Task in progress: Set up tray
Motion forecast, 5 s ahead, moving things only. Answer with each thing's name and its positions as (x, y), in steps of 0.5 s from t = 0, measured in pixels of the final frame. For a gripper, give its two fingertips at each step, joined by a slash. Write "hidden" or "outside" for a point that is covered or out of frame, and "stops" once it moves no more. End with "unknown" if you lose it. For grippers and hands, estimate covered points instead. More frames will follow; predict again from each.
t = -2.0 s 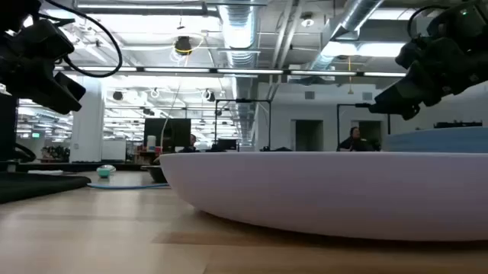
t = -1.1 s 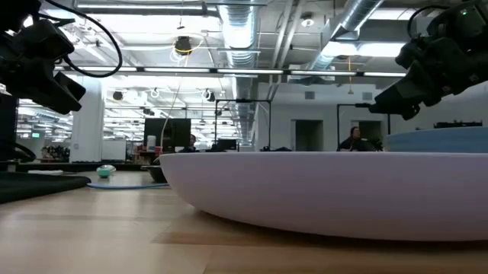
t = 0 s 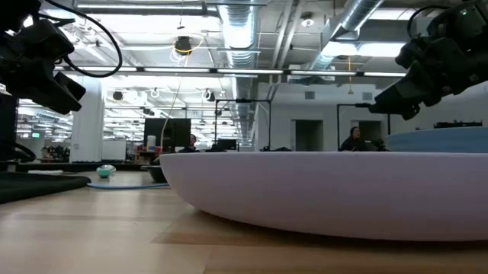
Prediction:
robot's right gripper: (375, 101)/(369, 110) (375, 102)/(369, 111) (375, 102)/(369, 111) (372, 105)/(366, 108) (368, 106)/(364, 108) (357, 48)/(355, 62) (358, 40)/(361, 53) (380, 53)/(382, 65) (422, 103)/(424, 109) (408, 114)/(410, 115) (415, 121)/(416, 124)

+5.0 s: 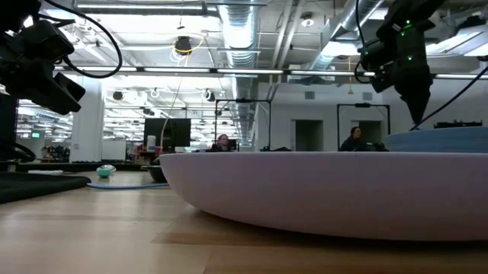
turquoise mug: hidden hidden hidden hidden hidden hidden hidden hidden (380, 139) (340, 148) (323, 150)
robot's right gripper: (415, 121)/(416, 124) (421, 131)/(422, 134) (424, 130)/(423, 133) (431, 141)/(429, 142) (438, 146)/(436, 147) (435, 146)/(434, 146) (435, 146)/(434, 146) (415, 128)/(415, 128) (369, 121)/(369, 121) (328, 136)/(328, 136) (316, 140)/(316, 140)

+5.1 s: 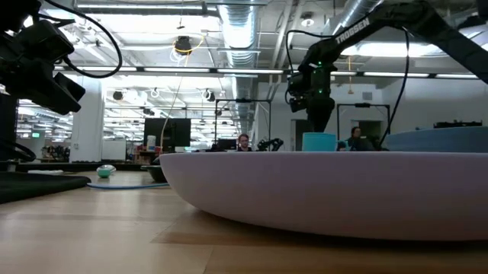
robot's right gripper: (317, 140)/(316, 140) (316, 140)/(316, 140) (314, 140)/(314, 140) (315, 140)/(315, 140) (314, 140)/(314, 140) (315, 148)/(315, 148) (313, 148)/(313, 148) (315, 148)/(314, 148) (309, 137)/(309, 138) (312, 116)/(313, 117) (306, 82)/(306, 85)

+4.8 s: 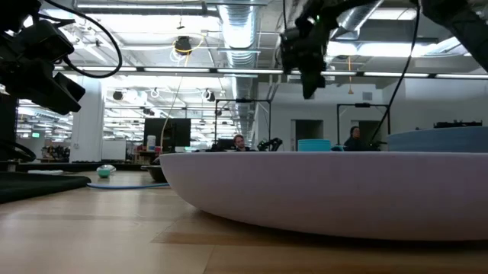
lilac plate: (358, 194) (358, 194) (358, 194) (358, 194) (358, 194) (358, 194) (358, 194) (357, 195) (359, 195) (376, 197) (383, 200)
robot's right gripper: (305, 95)/(306, 97) (319, 80)/(318, 84) (328, 78)/(326, 82) (328, 122)/(325, 126) (323, 144)/(321, 147) (322, 158)/(320, 159) (324, 157)/(323, 159) (326, 158)/(324, 159) (329, 175)/(327, 176) stops

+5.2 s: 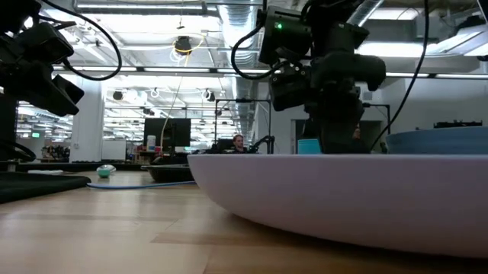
lilac plate: (383, 202) (366, 120) (339, 119) (312, 117) (284, 116) (296, 126) (308, 136) (316, 144) (318, 148) (320, 153) (322, 161)
robot's right gripper: (332, 170)/(332, 171) (316, 137)/(316, 138) (285, 103)/(285, 103) (286, 106)/(286, 106) (297, 117)/(297, 117) (303, 126)/(303, 126) (303, 127)/(303, 127) (298, 128)/(298, 128) (300, 145)/(300, 145) stops

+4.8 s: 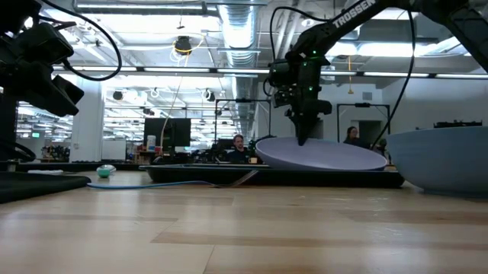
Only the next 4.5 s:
lilac plate: (321, 155) (323, 167) stops
robot's right gripper: (300, 144)/(300, 144) (300, 144)/(299, 144) (299, 121)/(298, 121) (338, 99)/(338, 100) (391, 113)/(390, 114) (424, 111)/(423, 113) (426, 111)/(420, 116) (429, 120)/(424, 124) (435, 143)/(429, 143) (443, 155)/(435, 154)

